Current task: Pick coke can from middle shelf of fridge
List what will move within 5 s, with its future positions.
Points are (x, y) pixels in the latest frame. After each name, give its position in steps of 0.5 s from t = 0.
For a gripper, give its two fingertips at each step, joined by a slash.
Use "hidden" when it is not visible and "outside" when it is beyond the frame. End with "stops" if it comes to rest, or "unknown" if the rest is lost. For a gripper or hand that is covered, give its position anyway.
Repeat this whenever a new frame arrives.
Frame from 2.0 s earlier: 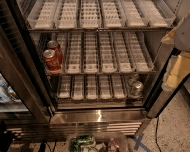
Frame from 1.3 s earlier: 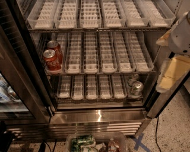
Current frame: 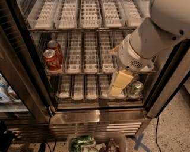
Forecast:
robot gripper: (112, 96)/(111, 52) (100, 100)/(104, 55) (84, 102)/(93, 60) (84, 99)/(93, 58) (79, 98)/(93, 58) (73, 97)/(93, 59) (67, 96)/(93, 60) (67, 91)/(96, 56) (67, 86)/(99, 53) (59, 86)/(92, 55) (51, 86)/(85, 58)

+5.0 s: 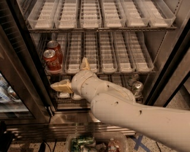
robot gripper: (51, 86)/(85, 58) (46, 84)/(80, 56) (42, 84)/(77, 58) (37, 83)/(72, 60) (33, 79)/(68, 58) (37, 71)/(61, 58) (48, 63)/(53, 61) (49, 62)/(54, 61) (48, 65)/(58, 61) (40, 73)/(64, 64) (40, 72)/(63, 64)

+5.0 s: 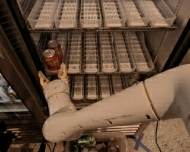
red coke can: (52, 61) (52, 61) (52, 61) (52, 61) (52, 61) (51, 61) (52, 61) (52, 57) (54, 52) (55, 54) (56, 60)
red coke can: (55, 52) (55, 52) (55, 52) (55, 52) (55, 52) (55, 52) (55, 52) (55, 51) (55, 53) hidden (52, 61)
robot gripper: (40, 72)/(63, 64) (41, 69)/(62, 62) (43, 64)/(61, 58) (43, 63)/(60, 58) (44, 63)/(60, 58) (44, 63)/(60, 58) (44, 64)/(60, 58) (44, 60)/(60, 54) (46, 56)/(64, 50) (46, 58)/(64, 52) (46, 64)/(65, 57)

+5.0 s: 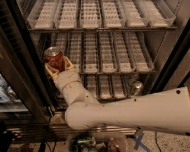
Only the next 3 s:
red coke can: (56, 60) (62, 68) (73, 72) (77, 74) (78, 73) (80, 74) (83, 74)
robot gripper: (46, 64)/(65, 57) (53, 72)/(71, 64) (64, 77)/(82, 69) (67, 78)/(86, 71) (69, 77)/(87, 72) (70, 78)/(88, 72) (74, 79)/(92, 72)

